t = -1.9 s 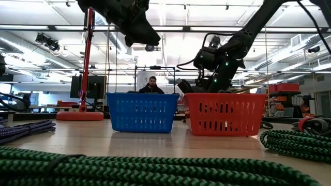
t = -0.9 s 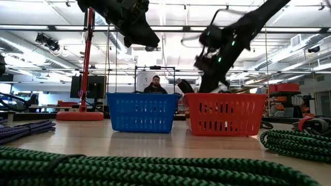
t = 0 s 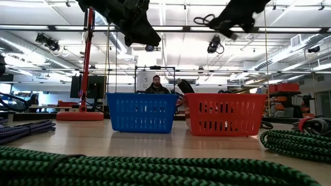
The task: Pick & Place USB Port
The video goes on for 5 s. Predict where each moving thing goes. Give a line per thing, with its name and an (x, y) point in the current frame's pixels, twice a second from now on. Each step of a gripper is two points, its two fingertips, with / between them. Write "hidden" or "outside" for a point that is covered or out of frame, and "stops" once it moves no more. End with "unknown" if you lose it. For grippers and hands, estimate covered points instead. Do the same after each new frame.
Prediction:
short black USB cable: (216, 27) (219, 34) (212, 63) hidden hidden hidden hidden hidden hidden hidden hidden
robot's right gripper: (216, 26)/(216, 26) (218, 33)/(218, 33) (209, 62)/(209, 62) (210, 73)/(211, 73) (213, 77)/(216, 79) (216, 83)/(221, 85) (241, 82)/(244, 79) (250, 95)/(244, 90) (259, 101)/(250, 97) (264, 114)/(255, 110) (263, 123)/(255, 119)

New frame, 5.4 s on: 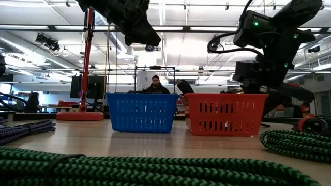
looped black cable: (257, 125) (257, 125) (257, 125) hidden (222, 73) (220, 54) (210, 84) (207, 86) (207, 96) stops
robot's right gripper: (254, 120)/(246, 116) (256, 126)/(248, 121) (251, 128)/(250, 128) (238, 111)/(237, 111) (216, 71)/(216, 71) (210, 50)/(209, 51) (201, 82)/(200, 82) (198, 84)/(198, 84) (201, 85)/(196, 85) (205, 72)/(201, 73) (268, 79)/(259, 82)

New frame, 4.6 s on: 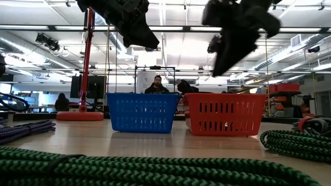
robot's left gripper: (157, 47)/(158, 44) (157, 47)/(158, 44) (157, 47)/(158, 44) (155, 49)/(157, 46) (148, 57)/(149, 54) (143, 61)/(143, 58) (142, 61)/(142, 58) (142, 61)/(142, 58) (142, 62)/(142, 59) (144, 60)/(145, 57) (144, 60)/(145, 57)
robot's right gripper: (220, 75)/(215, 76) (275, 78)/(265, 81) (302, 83)/(296, 86) outside outside (330, 118)/outside (323, 142)/outside (308, 90)/(314, 99) (306, 95)/(299, 99) (322, 98)/(307, 102) (318, 102)/(294, 107)

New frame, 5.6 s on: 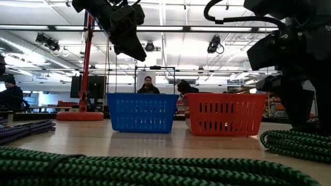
black cable bundle with red strap: (314, 128) (311, 127) (258, 66) (211, 31) (207, 55) (212, 69) (216, 83) (217, 88) stops
robot's right gripper: (324, 140)/(298, 138) (312, 133)/(308, 133) (257, 68)/(256, 69) (198, 20)/(199, 23) (193, 42)/(194, 44) (201, 65)/(202, 67) (205, 75)/(208, 78) (197, 67)/(203, 74) (210, 56)/(214, 61) outside outside

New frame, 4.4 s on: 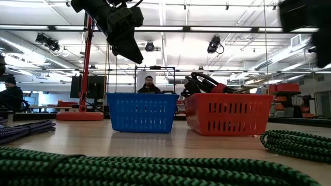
green USB cable bundle: hidden hidden hidden hidden hidden hidden (249, 37) (219, 15) (201, 3) (197, 3) (193, 2)
robot's left gripper: (141, 63)/(142, 60) (139, 63)/(140, 61) (139, 64)/(139, 61) (139, 64)/(139, 61) (139, 64)/(139, 61) (139, 63)/(139, 61) (156, 47)/(157, 43) (175, 3)/outside outside outside outside
robot's right gripper: (315, 60)/(316, 67) outside outside outside outside outside (265, 54)/(265, 54) (208, 8)/(208, 8) (200, 1)/(200, 1) (191, 2)/(191, 2) (190, 2)/(190, 2)

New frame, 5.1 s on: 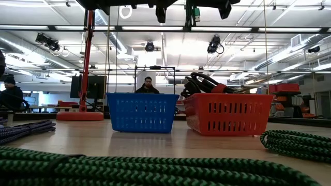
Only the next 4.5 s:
green USB cable bundle: (192, 2) (174, 22) (155, 42) (143, 59) (146, 75) (147, 92) (146, 95) (145, 100) (143, 111) (143, 114)
robot's left gripper: outside (189, 13)/(189, 13) (162, 43)/(162, 43) (147, 48)/(147, 48) (152, 64)/(152, 63) (150, 87)/(152, 87) (149, 88)/(152, 87) (149, 88)/(153, 86) (147, 77)/(156, 71) (48, 83)/(47, 85)
robot's right gripper: (190, 2)/(190, 2) (195, 14)/(195, 17) (211, 27)/(211, 29) (213, 25)/(213, 27) (214, 26)/(214, 28) (214, 26)/(214, 28) (214, 27)/(215, 28) (215, 28)/(215, 29) (217, 32)/(217, 33) (215, 39)/(215, 40)

